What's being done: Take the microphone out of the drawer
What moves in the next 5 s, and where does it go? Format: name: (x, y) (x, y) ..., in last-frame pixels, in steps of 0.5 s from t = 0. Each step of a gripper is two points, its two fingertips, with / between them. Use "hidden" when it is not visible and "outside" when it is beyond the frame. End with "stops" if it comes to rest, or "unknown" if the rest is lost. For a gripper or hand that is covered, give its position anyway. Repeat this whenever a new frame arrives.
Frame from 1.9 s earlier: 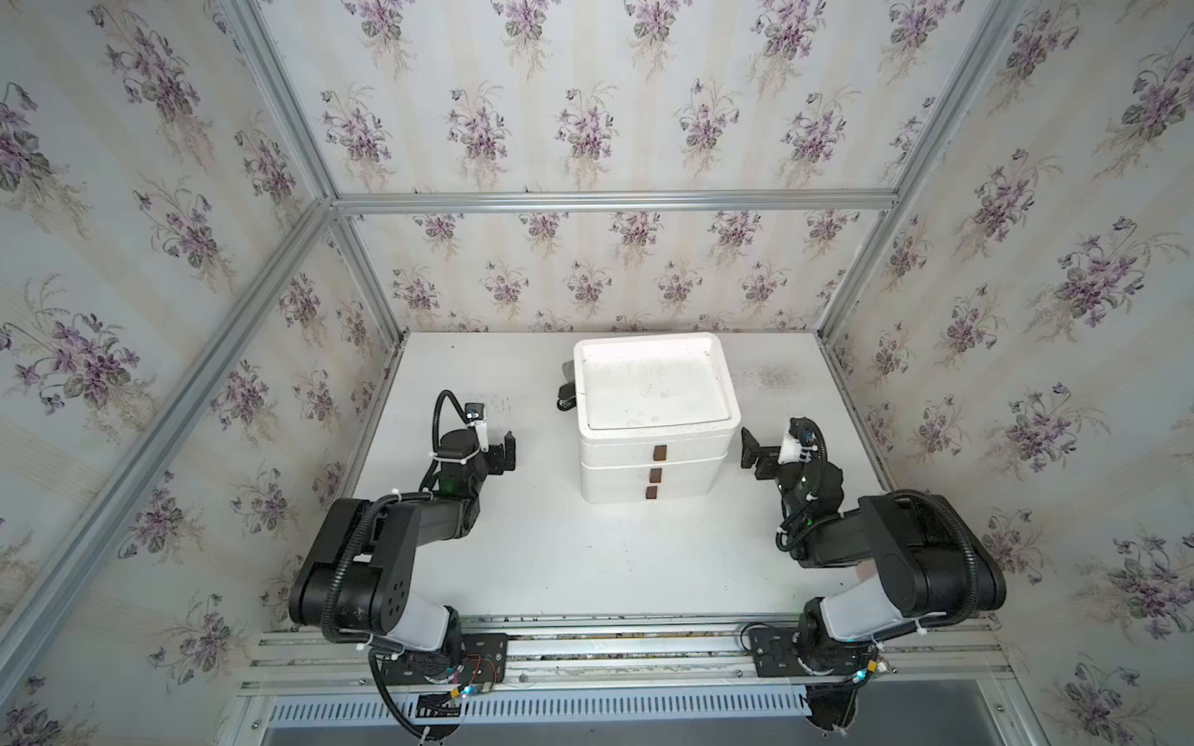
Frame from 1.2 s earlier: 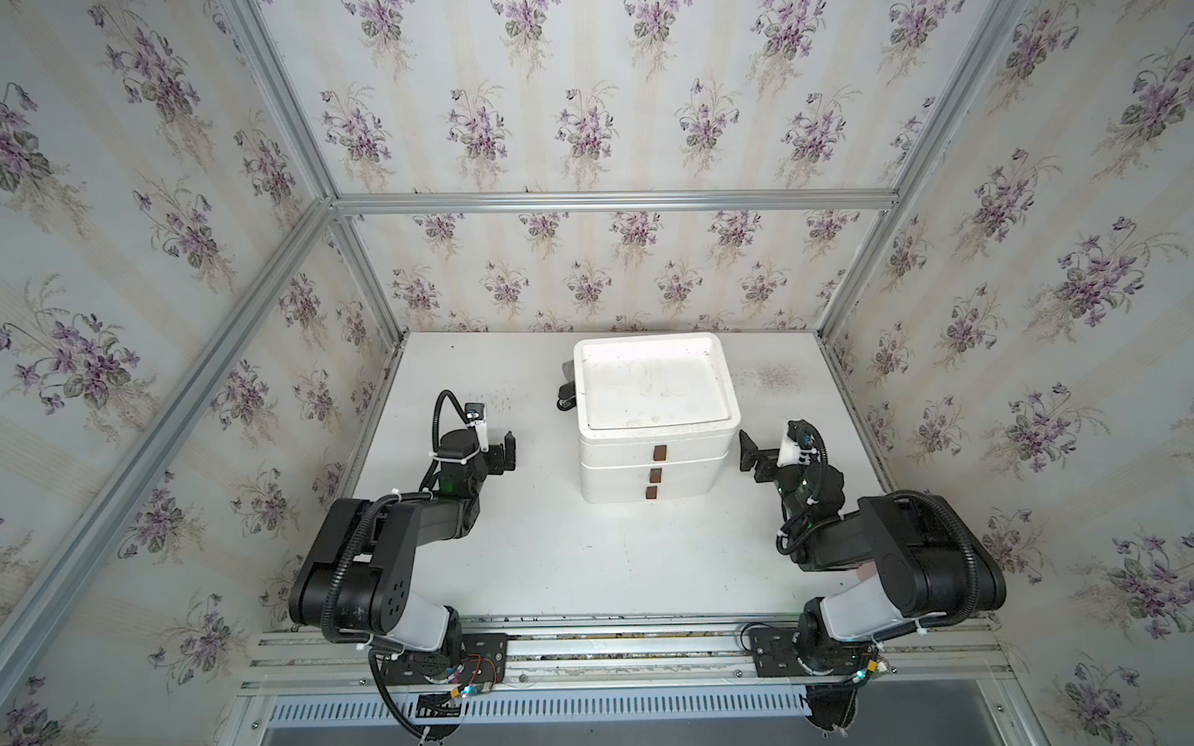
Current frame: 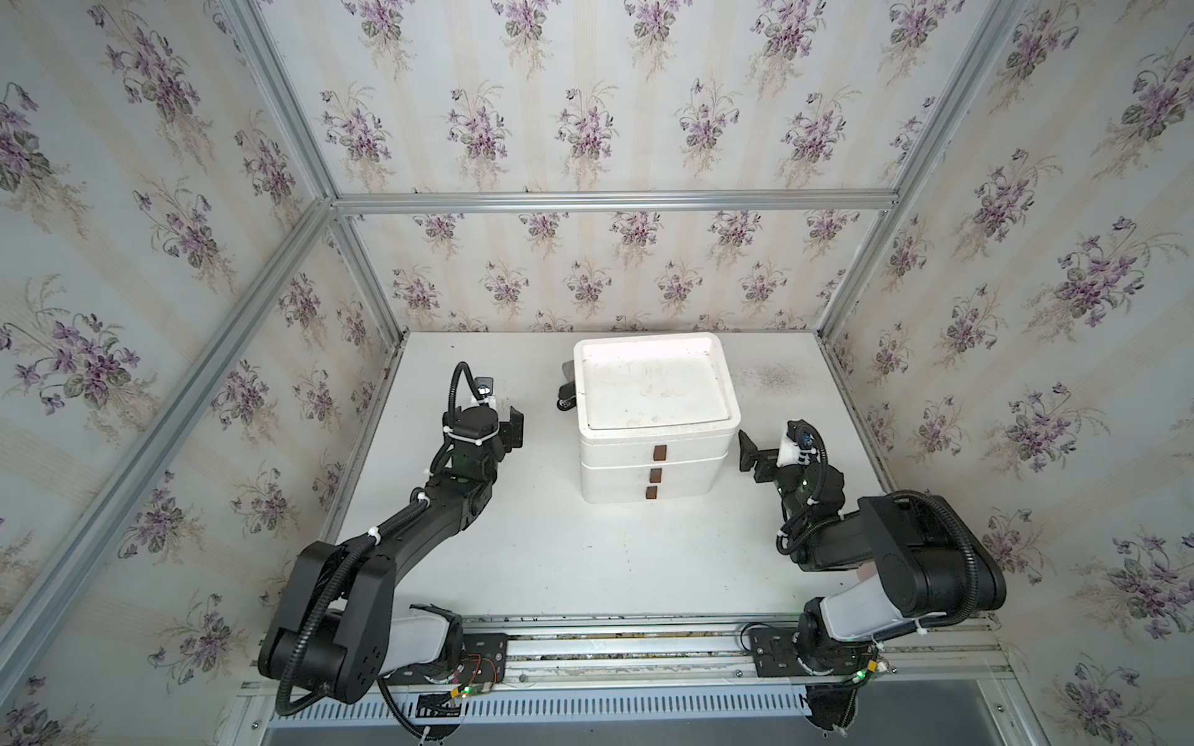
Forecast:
left gripper: (519, 410)/(513, 416) (534, 427)/(528, 429) (549, 444)/(542, 442) (567, 439)/(560, 439) (590, 391)/(584, 403) (609, 359)/(603, 376) (606, 373)/(600, 389) (595, 390)/(589, 406) (590, 388)/(585, 401) stops
right gripper: (741, 431)/(748, 440) (757, 407)/(761, 418) (774, 383)/(773, 397) (773, 372)/(771, 386) (736, 384)/(739, 399) (706, 382)/(713, 397) (694, 391)/(702, 406) (685, 420)/(695, 433) (671, 448)/(682, 459) (657, 476)/(670, 484) (656, 478)/(666, 485)

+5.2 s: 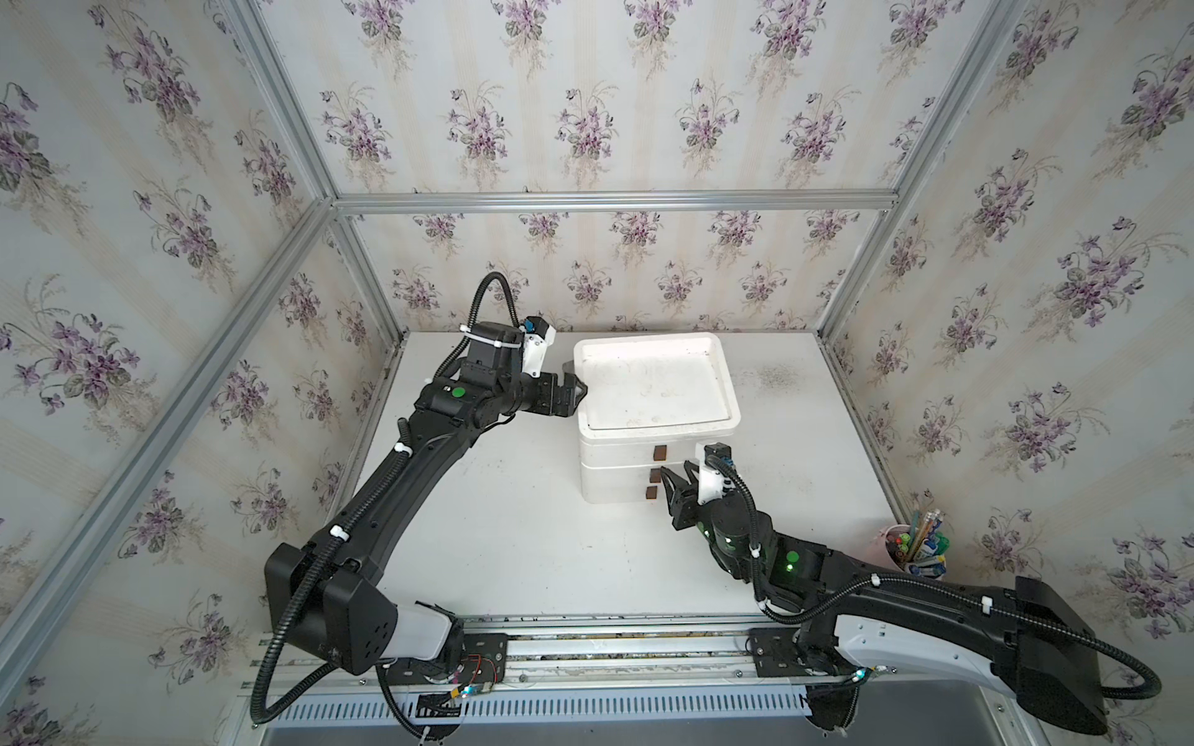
white drawer with brown handle: (657, 414) (655, 413) (654, 413) (653, 412) (653, 420) (653, 436) (653, 451) stops
red glitter microphone: hidden hidden hidden hidden (655, 427) (655, 444) (653, 459) stops
right gripper: (660, 468)/(668, 476) (657, 461)/(665, 467) (654, 454)/(662, 459) (651, 448)/(659, 451) (651, 461)/(659, 464) (649, 481)/(657, 485) (651, 500)/(659, 504) (651, 537)/(664, 539) (621, 554)/(655, 517) (595, 476)/(625, 470) (613, 474)/(634, 470)

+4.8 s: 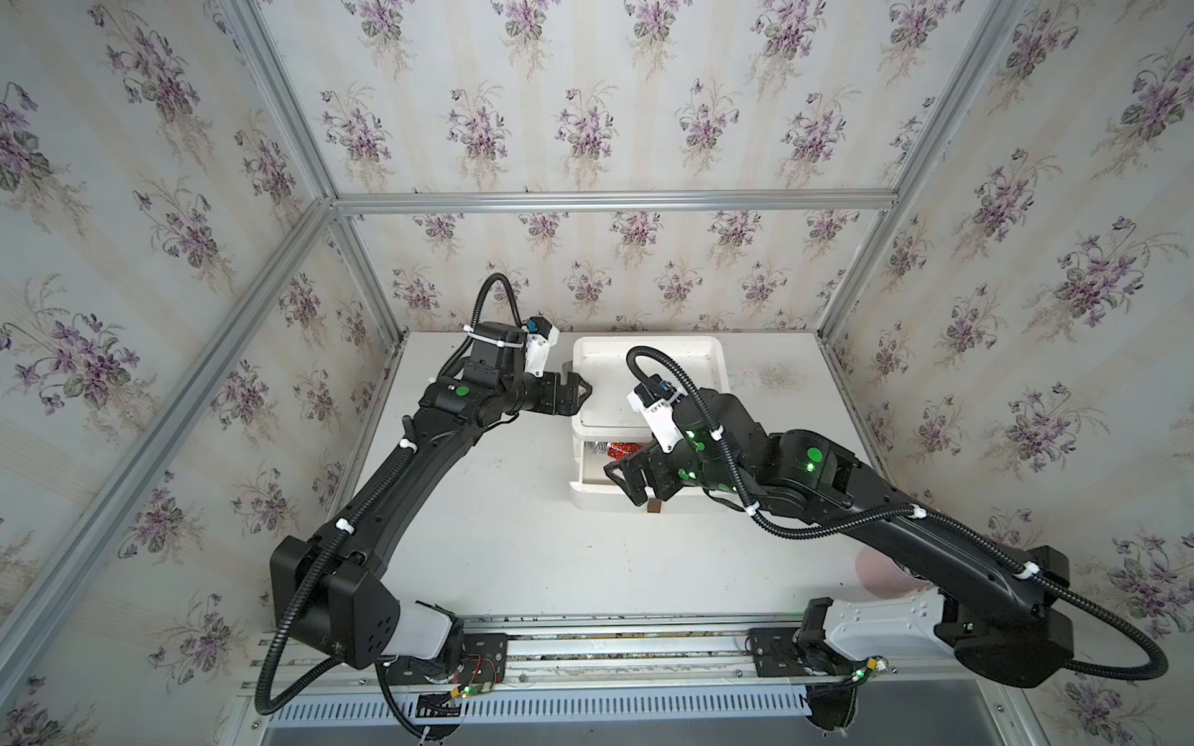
left gripper: (591, 386)/(586, 395) (591, 386)/(586, 395) (591, 386)/(586, 395) (591, 386)/(586, 395) (591, 386)/(586, 395) (591, 386)/(586, 395) (591, 386)/(585, 395) (589, 386)/(583, 395) (587, 382)/(581, 392) (571, 383)/(565, 399) (584, 447)/(569, 457)
right gripper: (604, 470)/(627, 466) (625, 481)/(644, 476) (634, 477)/(651, 476) (632, 484)/(648, 482) (632, 491)/(648, 488) (629, 494)/(648, 489) (639, 492)/(657, 489) (641, 492)/(658, 489) (637, 477)/(657, 472) (639, 421)/(661, 412) (636, 395)/(656, 391)

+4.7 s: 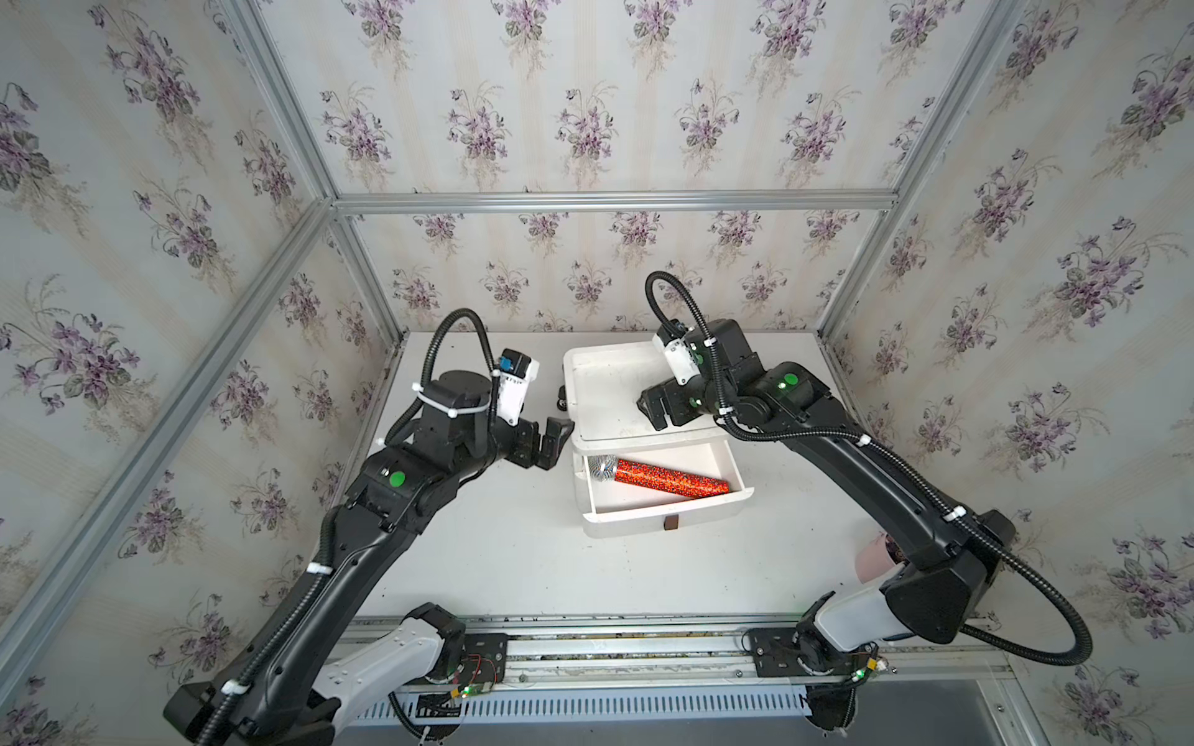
left gripper: (573, 423)/(563, 440) (591, 463)/(574, 469) (610, 502)/(584, 498) (620, 487)/(595, 482) (617, 391)/(607, 402) (618, 348)/(614, 363) (610, 350)/(603, 366) (607, 345)/(597, 361) (617, 343)/(606, 360) stops
right gripper: (638, 401)/(659, 395) (635, 392)/(654, 387) (632, 382)/(650, 380) (633, 405)/(654, 403) (639, 475)/(672, 475) (641, 533)/(675, 529) (651, 546)/(685, 536) (656, 543)/(687, 523) (661, 525)/(678, 516) (664, 507)/(675, 505) (662, 503)/(672, 502)

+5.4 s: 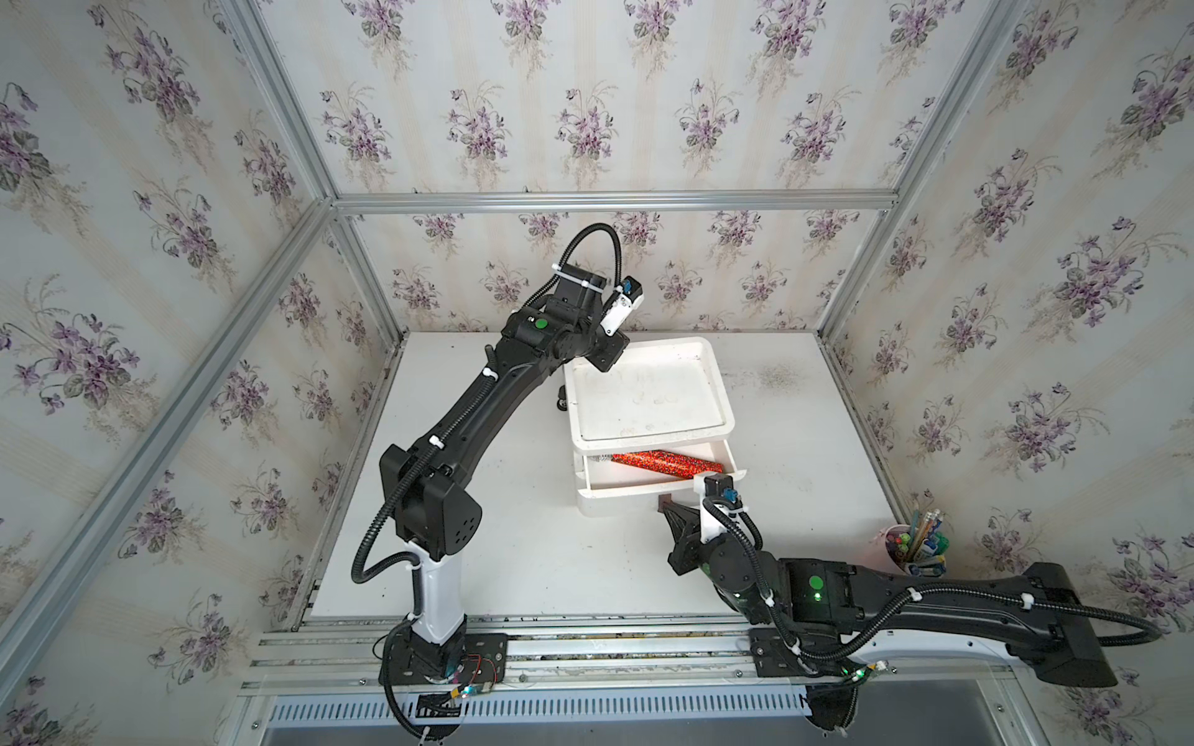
white drawer with brown handle: (657, 455) (657, 457) (656, 458) (655, 454) (654, 449) (654, 450) (655, 453) (657, 457) (663, 462) (671, 476) (670, 482)
red glitter microphone: (657, 461) (657, 463) (657, 464) (656, 461) (655, 458) (655, 458) (656, 459) (657, 461) (666, 466) (674, 479) (674, 489)
right gripper: (660, 500)/(670, 500) (658, 524)/(676, 514) (656, 540)/(680, 524) (654, 525)/(672, 512) (652, 510)/(665, 501) (652, 504)/(663, 497) (653, 504)/(665, 497) (655, 504)/(666, 498) (667, 514)/(678, 508) (679, 531)/(691, 524) (677, 550)/(685, 533)

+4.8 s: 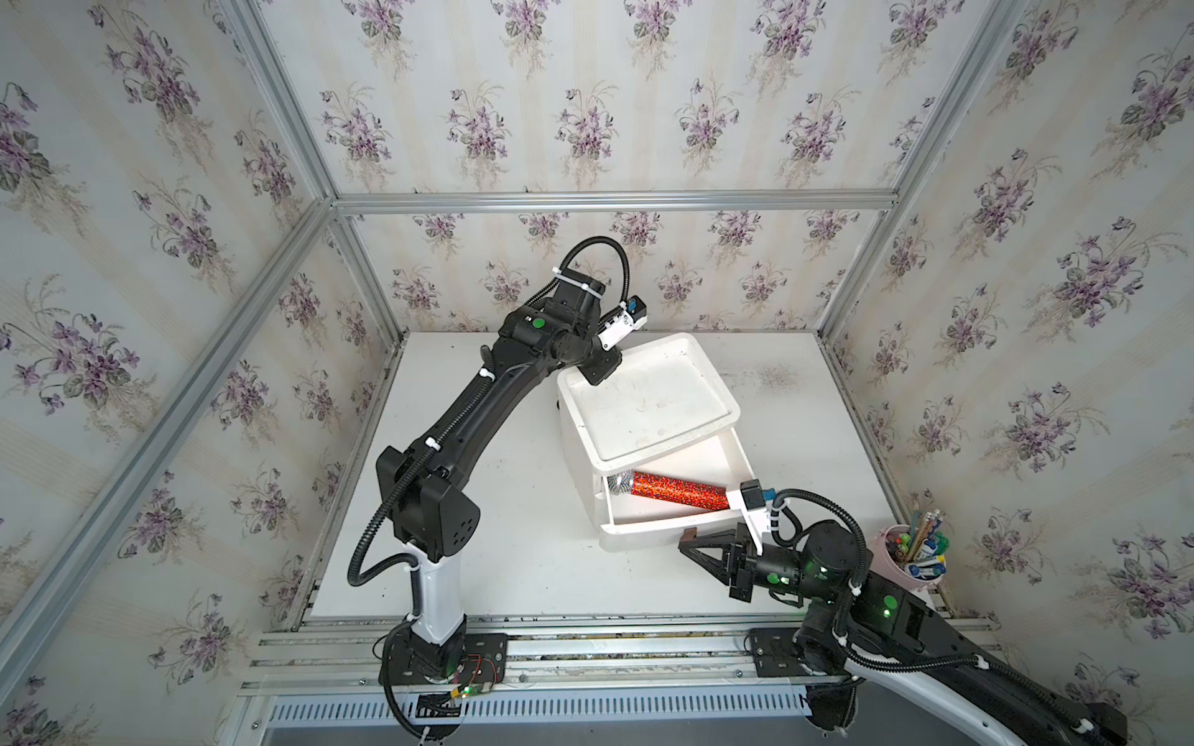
white drawer with brown handle: (672, 483) (669, 482) (664, 468) (662, 460) (679, 456) (698, 448) stops
red glitter microphone: (675, 490) (672, 488) (667, 474) (663, 452) (679, 446) (704, 446) stops
left gripper: (621, 358)/(604, 375) (617, 355)/(600, 373) (613, 348)/(596, 369) (612, 345)/(595, 366) (612, 347)/(597, 367) (618, 353)/(603, 372) (611, 363)/(598, 381) (598, 372)/(587, 390) (583, 376)/(574, 395) (576, 377)/(568, 396) (569, 372)/(563, 390)
right gripper: (679, 545)/(688, 535) (673, 558)/(680, 531) (655, 541)/(668, 508) (665, 543)/(682, 500) (678, 537)/(712, 515) (678, 523)/(715, 507) (669, 466)/(701, 455) (664, 419)/(692, 412) (681, 452)/(708, 439) (683, 466)/(703, 448) (690, 467)/(700, 443)

